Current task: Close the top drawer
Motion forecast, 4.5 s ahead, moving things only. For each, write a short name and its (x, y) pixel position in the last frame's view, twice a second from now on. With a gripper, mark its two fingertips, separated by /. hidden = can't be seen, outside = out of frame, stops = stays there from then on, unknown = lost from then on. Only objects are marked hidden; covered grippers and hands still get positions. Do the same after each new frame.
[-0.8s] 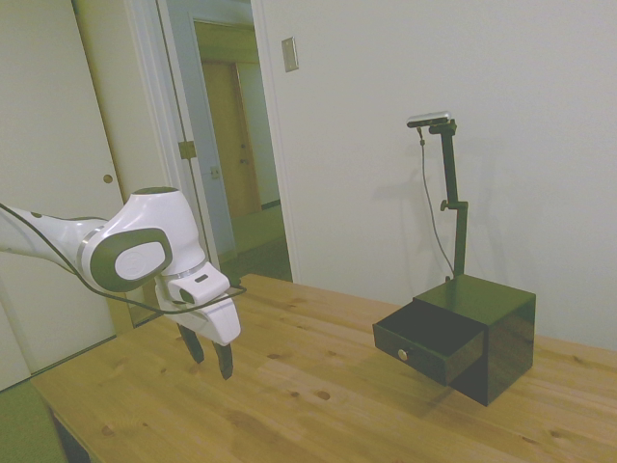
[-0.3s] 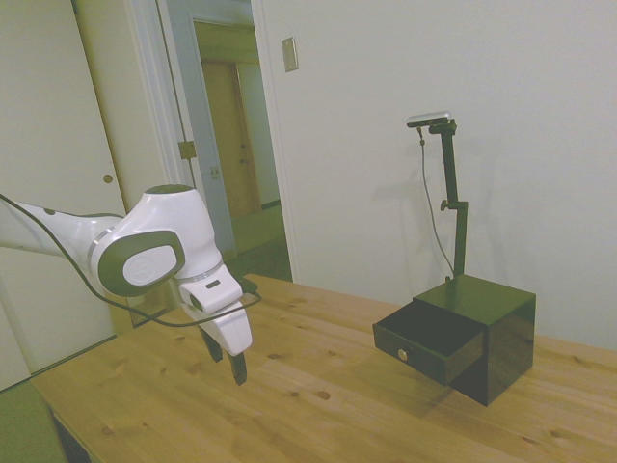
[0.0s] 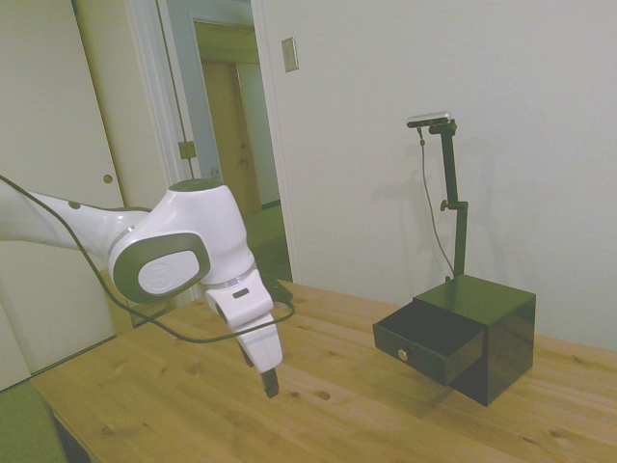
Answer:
black drawer with brass knob: (431, 339) (431, 339) (431, 339) (431, 339) (431, 339) (431, 337) (437, 332) (449, 324) (462, 317) (469, 313)
gripper: (272, 391)/(254, 362) (349, 375)/(327, 348) (380, 370)/(356, 346) (382, 361)/(362, 343) (377, 363)/(369, 355) (379, 353)/(378, 352) (391, 339)/(391, 339) (414, 334)/(414, 334) (429, 326)/(429, 326) (437, 319)/(437, 319)

